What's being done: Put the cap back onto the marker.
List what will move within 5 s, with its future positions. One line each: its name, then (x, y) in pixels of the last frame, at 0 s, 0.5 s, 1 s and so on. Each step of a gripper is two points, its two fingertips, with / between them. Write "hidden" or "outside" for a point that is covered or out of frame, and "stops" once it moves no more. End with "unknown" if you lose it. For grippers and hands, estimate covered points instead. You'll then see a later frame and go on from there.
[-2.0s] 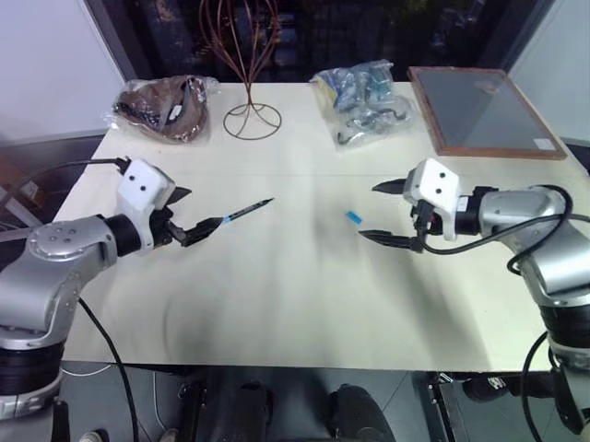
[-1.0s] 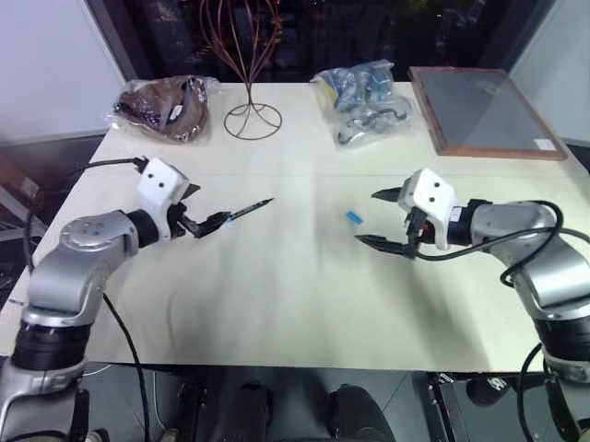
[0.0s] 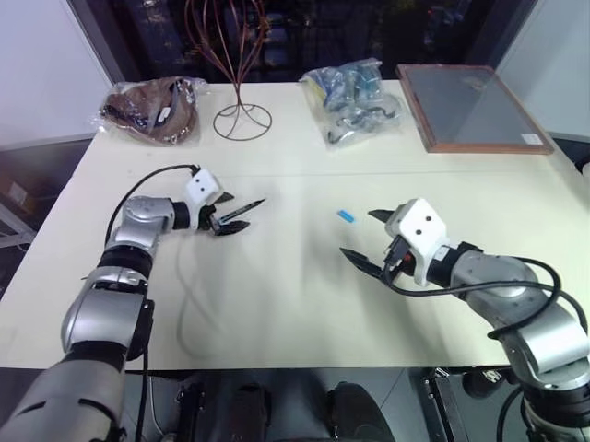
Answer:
black marker: (241, 211) (241, 211) (241, 211) (242, 213) (253, 201) (245, 211) (242, 209) (242, 208) (259, 227) (266, 235) (267, 237)
blue marker cap: (346, 216) (346, 216) (346, 216) (346, 216) (346, 216) (342, 215) (342, 215) (347, 217) (331, 220) (318, 229) (316, 231)
left gripper: (235, 197)/(251, 223) (235, 199)/(250, 225) (236, 205)/(247, 223) (240, 213)/(242, 217) (249, 201)/(251, 206) (242, 210)/(245, 216) (239, 208)/(242, 215) (239, 207)/(242, 215) (255, 225)/(256, 232) (261, 232)/(261, 240) (262, 233)/(263, 241)
right gripper: (367, 213)/(339, 248) (368, 211)/(339, 246) (368, 208)/(340, 243) (370, 205)/(342, 240) (371, 195)/(345, 223) (354, 203)/(332, 227) (346, 203)/(328, 219) (341, 213)/(338, 218) (323, 216)/(322, 223) (311, 225)/(310, 233) (308, 228)/(308, 236)

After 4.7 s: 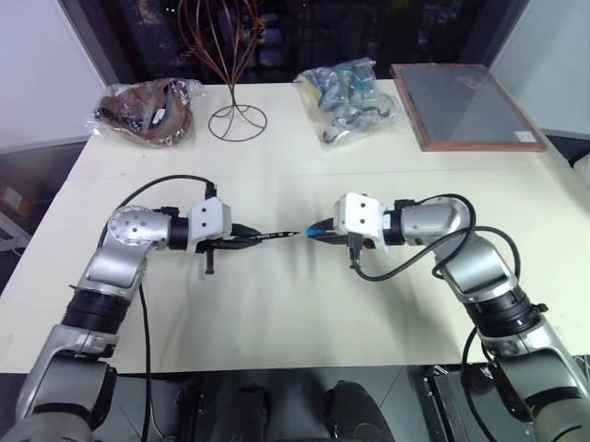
blue marker cap: (316, 231) (315, 231) (315, 232) (313, 233) (311, 235) (309, 235) (306, 236) stops
right gripper: (309, 227)/(308, 236) (308, 228)/(308, 236) (307, 228)/(307, 236) (306, 229)/(306, 237) (303, 231)/(302, 239) (302, 231)/(300, 240) (300, 232)/(298, 241) stops

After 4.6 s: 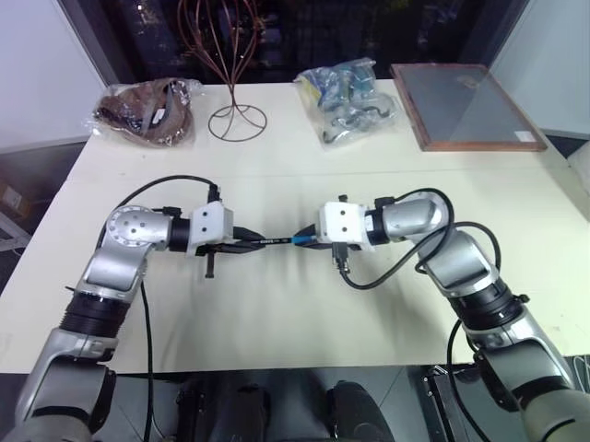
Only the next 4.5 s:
black marker: (268, 241) (269, 238) (270, 234) (271, 231) (276, 241) (281, 250) (268, 258) (235, 264) (202, 271) (189, 274)
blue marker cap: (301, 239) (302, 235) (303, 232) (304, 228) (310, 238) (316, 248) (301, 251) (262, 249) (223, 247) (207, 246)
left gripper: (265, 239)/(265, 246) (266, 235)/(266, 242) (267, 231)/(267, 239) (268, 227)/(268, 236) (274, 237)/(274, 245) (280, 246)/(280, 255) (265, 253)/(271, 262) (228, 261)/(246, 269) (191, 268)/(221, 277) (176, 271)/(213, 281)
right gripper: (295, 235)/(294, 244) (296, 231)/(295, 240) (296, 227)/(295, 236) (298, 223)/(297, 233) (290, 223)/(293, 248) (283, 224)/(288, 264) (294, 219)/(296, 265) (312, 217)/(305, 259) (329, 215)/(314, 254) (337, 215)/(319, 252)

